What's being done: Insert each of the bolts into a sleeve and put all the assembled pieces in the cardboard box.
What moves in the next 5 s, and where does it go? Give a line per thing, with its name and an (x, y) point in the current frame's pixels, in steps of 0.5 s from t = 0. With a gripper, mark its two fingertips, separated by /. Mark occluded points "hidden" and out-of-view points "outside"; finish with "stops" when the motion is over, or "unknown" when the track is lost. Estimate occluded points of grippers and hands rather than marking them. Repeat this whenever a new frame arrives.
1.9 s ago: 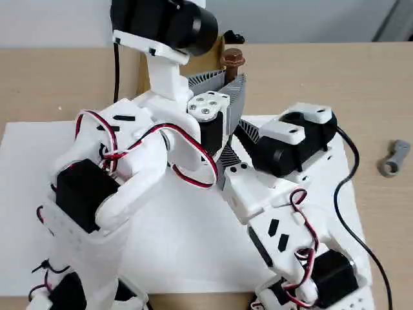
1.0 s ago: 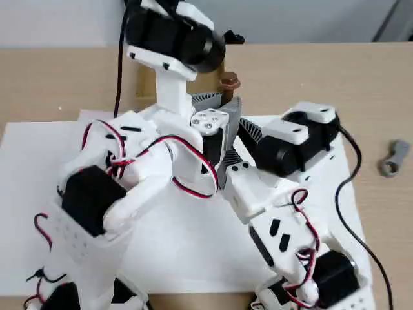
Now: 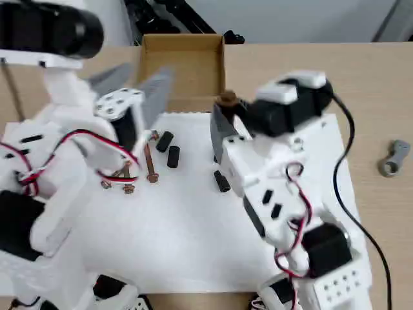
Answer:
copper bolt: (227, 107) (212, 49) hidden hidden (193, 83) (199, 83) (205, 82) stops
black sleeve: (228, 114) (216, 55) hidden hidden (196, 90) (201, 90) (207, 89) stops
left gripper: (131, 65)/(172, 68) (66, 118)/(86, 116) (59, 121)/(79, 119) (52, 124)/(72, 123) (62, 141)/(84, 141) (97, 145)/(117, 149) (123, 134)/(138, 142) (126, 134)/(140, 143) (129, 132)/(143, 141) (136, 136)/(147, 147) (137, 136)/(146, 147)
right gripper: (215, 105)/(237, 103) (203, 48)/(220, 47) (202, 60)/(219, 58) (202, 73)/(219, 70) (204, 42)/(223, 41) (225, 50)/(243, 49) (241, 88)/(252, 83) (245, 90)/(255, 86) (247, 92)/(257, 88) (245, 97)/(256, 92) (245, 100)/(255, 96)

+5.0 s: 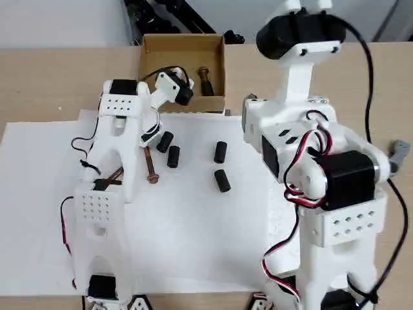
left gripper: (137, 136)/(146, 147) (139, 136)/(145, 146) (137, 129)/(143, 137) (132, 116)/(139, 123) (121, 129)/(131, 134) (110, 143)/(123, 144) (102, 153)/(116, 153) stops
right gripper: (245, 100)/(255, 96) (245, 100)/(255, 96) (246, 105)/(256, 101) (247, 114)/(257, 110) (234, 136)/(248, 132) (222, 158)/(239, 154) (211, 177)/(231, 173) (208, 185)/(230, 180) (200, 188)/(223, 182) (204, 186)/(222, 181) (207, 182)/(222, 178)

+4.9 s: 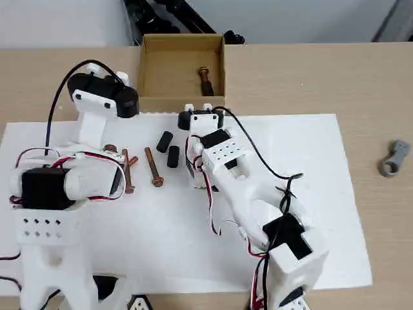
copper bolt: (110, 155) (106, 144) (103, 132) (94, 102) (100, 55) (188, 66) (234, 93) (235, 99) (246, 116) (246, 117) (243, 128)
black sleeve: (215, 181) hidden hidden hidden (244, 160) (238, 152) (237, 153) (237, 155) stops
left gripper: (103, 155)/(117, 156) (100, 142)/(114, 143) (96, 129)/(111, 130) (86, 96)/(103, 95) (91, 47)/(111, 42) (181, 55)/(204, 55) (227, 87)/(247, 90) (229, 89)/(249, 95) (240, 104)/(260, 112) (241, 105)/(261, 113) (236, 118)/(255, 126)
right gripper: (206, 184)/(222, 180) (208, 172)/(224, 169) (209, 161)/(226, 157) (217, 156)/(236, 151) (230, 159)/(252, 152) (224, 151)/(247, 146) (223, 154)/(245, 146) (223, 155)/(245, 148) stops

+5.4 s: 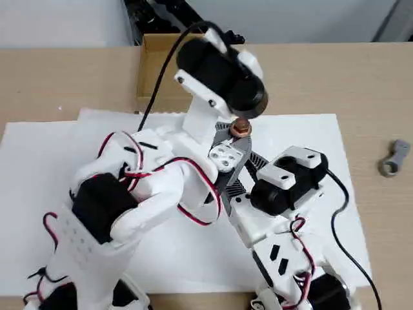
copper bolt: (239, 138) (241, 136) (239, 147) (228, 127) (212, 83) (205, 60) (199, 67) (196, 73) stops
black sleeve: hidden hidden (236, 160) (227, 134) (211, 89) (205, 64) (196, 68) (191, 73) stops
left gripper: (231, 128)/(249, 137) (234, 127)/(264, 143) (223, 119)/(251, 135) (153, 100)/(175, 106) (98, 113)/(114, 114) (95, 146)/(108, 147) (100, 157)/(112, 160) (108, 162)/(123, 163) (115, 169)/(134, 170) (118, 176)/(137, 177) (114, 181)/(132, 182)
right gripper: (222, 158)/(243, 149) (225, 156)/(246, 149) (224, 157)/(245, 148) (214, 130)/(236, 125) (200, 83)/(220, 81) (196, 61)/(213, 60) (196, 65)/(215, 62) (200, 68)/(219, 66) (208, 75)/(226, 73) (217, 84)/(233, 82) (217, 85)/(234, 83)

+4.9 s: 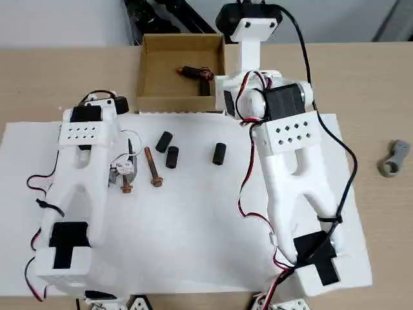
copper bolt: (125, 172) (125, 172) (125, 172) (127, 174) (131, 179) (135, 185) (140, 191) (141, 192) (141, 192) (141, 188) (144, 179)
left gripper: (113, 181)/(131, 181) (118, 183)/(136, 184) (119, 184)/(133, 185) (119, 184)/(130, 188) (119, 184)/(128, 191) (120, 184)/(126, 194) (121, 185)/(123, 196) (118, 189)/(136, 194) (120, 195)/(141, 192) (126, 206)/(144, 202) (121, 181)/(141, 177)

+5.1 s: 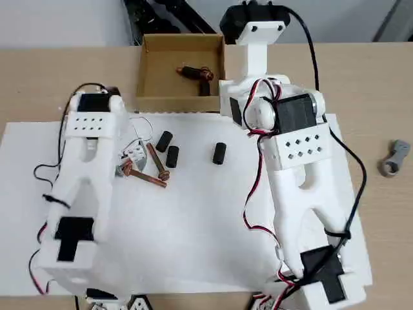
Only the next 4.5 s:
copper bolt: (145, 177) (145, 177) (144, 178) (143, 180) (140, 180) (130, 184) (117, 165) (97, 147) (84, 152) (84, 152)
copper bolt: (157, 162) (157, 162) (157, 162) (157, 162) (156, 163) (150, 165) stops
copper bolt: hidden (118, 172) hidden (118, 172) hidden (108, 174) stops
black sleeve: (219, 154) (219, 154) (219, 154) (219, 154) (218, 154) (213, 157) stops
black sleeve: (165, 141) (165, 141) (165, 141) (165, 141) (163, 142) (157, 145) stops
black sleeve: (172, 158) (172, 158) (172, 158) (172, 158) (171, 158) (165, 160) stops
left gripper: (120, 176)/(140, 172) (123, 176)/(146, 165) (124, 175)/(148, 162) (119, 182)/(142, 170) (119, 185)/(138, 175) (118, 182)/(129, 178) (109, 161)/(119, 158) (89, 140)/(101, 137) (75, 144)/(87, 141) (75, 145)/(87, 141)
right gripper: (221, 90)/(237, 87) (221, 90)/(237, 87) (221, 90)/(237, 87) (221, 90)/(237, 87) (222, 90)/(238, 87) (222, 89)/(239, 87) (217, 109)/(234, 108) (201, 138)/(221, 141) (195, 152)/(219, 158) (192, 158)/(219, 162)

